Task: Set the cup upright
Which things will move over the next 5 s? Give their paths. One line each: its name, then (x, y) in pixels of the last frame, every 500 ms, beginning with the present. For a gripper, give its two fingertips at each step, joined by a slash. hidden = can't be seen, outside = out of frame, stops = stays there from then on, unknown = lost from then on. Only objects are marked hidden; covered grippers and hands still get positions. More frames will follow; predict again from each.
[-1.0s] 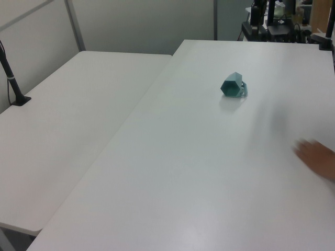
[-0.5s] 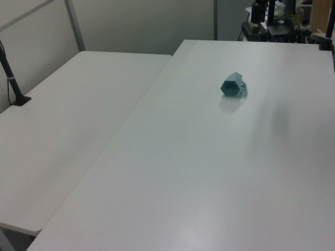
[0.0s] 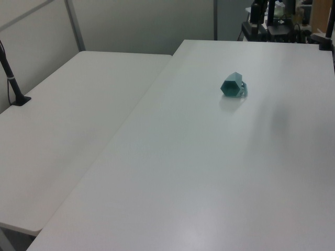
teal hexagonal cup: (233, 85) (233, 85) (233, 85) (233, 85) (233, 85) (233, 85) (233, 85) (233, 85) (228, 72) (237, 66) (239, 79)
gripper: (262, 22)/(256, 32) (253, 28)/(246, 42) (236, 52)/(230, 74) (231, 65)/(228, 87) (233, 70)/(232, 90) (235, 69)/(233, 88) (235, 74)/(234, 82) (234, 75)/(234, 77) (233, 62)/(233, 63) (243, 55)/(242, 55) (250, 66)/(249, 66)

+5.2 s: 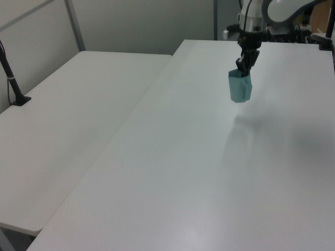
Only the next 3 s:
teal hexagonal cup: (240, 86) (234, 97) (236, 103) stops
gripper: (246, 76)/(246, 77) (241, 90)/(241, 90) (243, 95)/(242, 95) (246, 93)/(240, 96) (248, 76)/(235, 82) (252, 31)/(241, 38) (266, 21)/(259, 29)

